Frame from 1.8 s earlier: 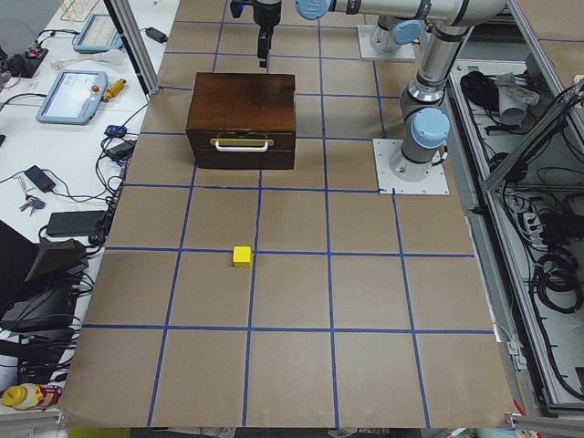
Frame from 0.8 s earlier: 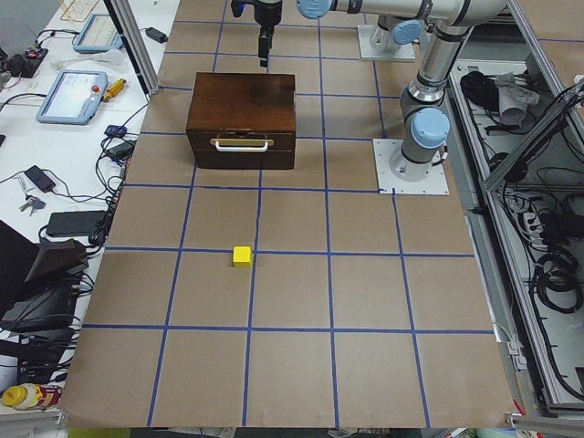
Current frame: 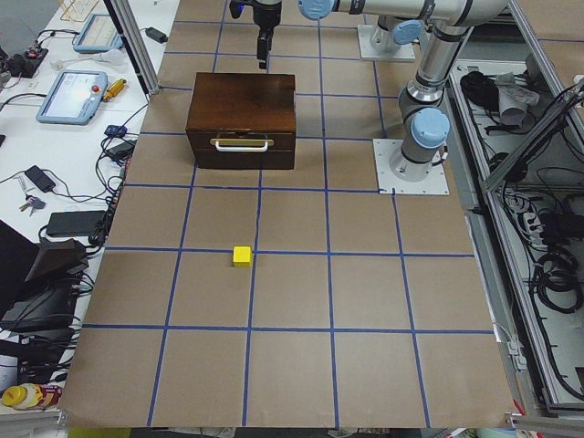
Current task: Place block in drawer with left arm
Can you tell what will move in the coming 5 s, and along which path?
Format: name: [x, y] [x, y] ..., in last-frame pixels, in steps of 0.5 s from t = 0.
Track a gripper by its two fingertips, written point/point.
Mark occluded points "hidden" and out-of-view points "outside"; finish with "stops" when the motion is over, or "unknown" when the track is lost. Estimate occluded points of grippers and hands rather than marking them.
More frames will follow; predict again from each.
wooden drawer with white handle: [242, 130] [242, 130] [242, 130] [242, 130] [242, 130] [242, 130] [242, 130] [242, 132] [241, 141] [241, 149] [241, 156]
robot's left gripper: [263, 69]/[268, 51] [257, 87]/[262, 69] [251, 124]/[257, 103] [248, 146]/[253, 124] [248, 159]/[251, 134] [246, 168]/[248, 143] [247, 169]/[247, 144] [248, 171]/[247, 146] [249, 178]/[248, 153] [251, 193]/[250, 167] [253, 203]/[251, 177]

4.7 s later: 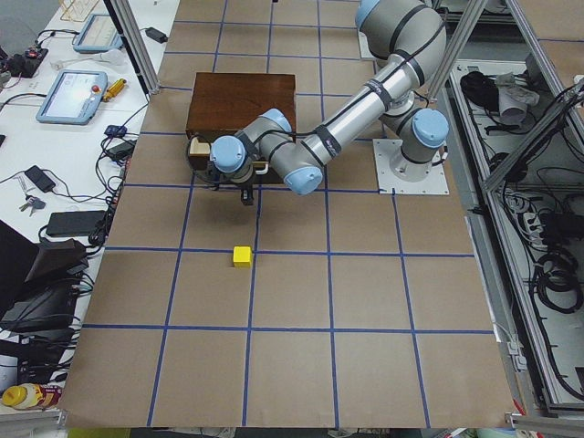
robot's left gripper: [252, 197]/[250, 172] [255, 207]/[252, 181] [257, 215]/[255, 189] [257, 216]/[255, 189] [260, 203]/[257, 175] [282, 167]/[279, 138] [291, 135]/[288, 108] [278, 96]/[274, 74] [268, 76]/[266, 57] [266, 75]/[266, 57] [264, 93]/[268, 74]

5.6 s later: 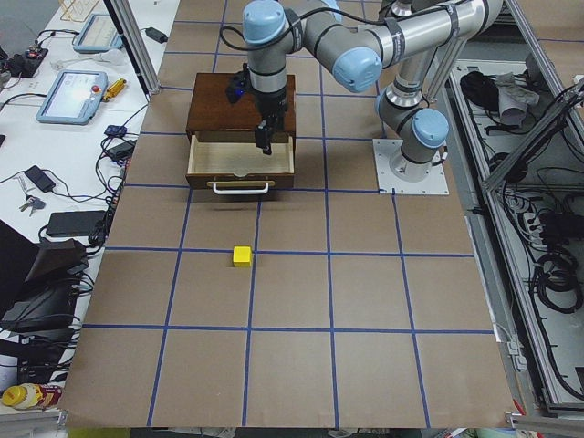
yellow block: [243, 256] [243, 256] [243, 256] [243, 256] [243, 256] [243, 256] [242, 256] [241, 253] [240, 234] [241, 199] [242, 164]
robot's left gripper: [267, 151]/[279, 129] [259, 200]/[282, 180] [243, 228]/[273, 219] [233, 244]/[262, 241] [228, 249]/[256, 250] [229, 254]/[256, 256] [231, 257]/[253, 258] [233, 257]/[249, 258] [236, 239]/[253, 240] [242, 208]/[260, 208] [235, 166]/[252, 166]

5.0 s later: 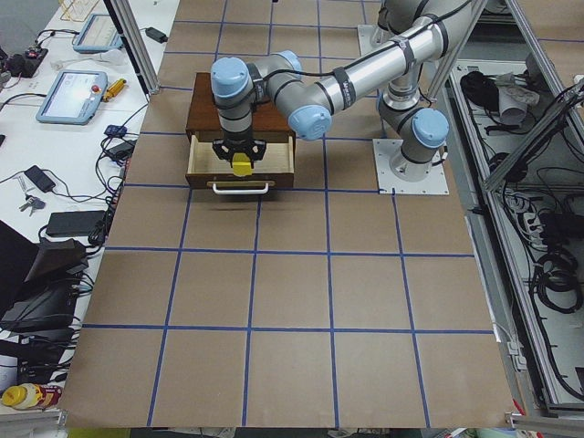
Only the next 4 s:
robot's left gripper: [235, 166]/[252, 166] [236, 161]/[252, 160] [240, 166]/[255, 165] [237, 151]/[265, 149] [257, 124]/[285, 115] [267, 106]/[286, 89] [271, 84]/[281, 67] [274, 74]/[276, 56] [273, 73]/[275, 55]

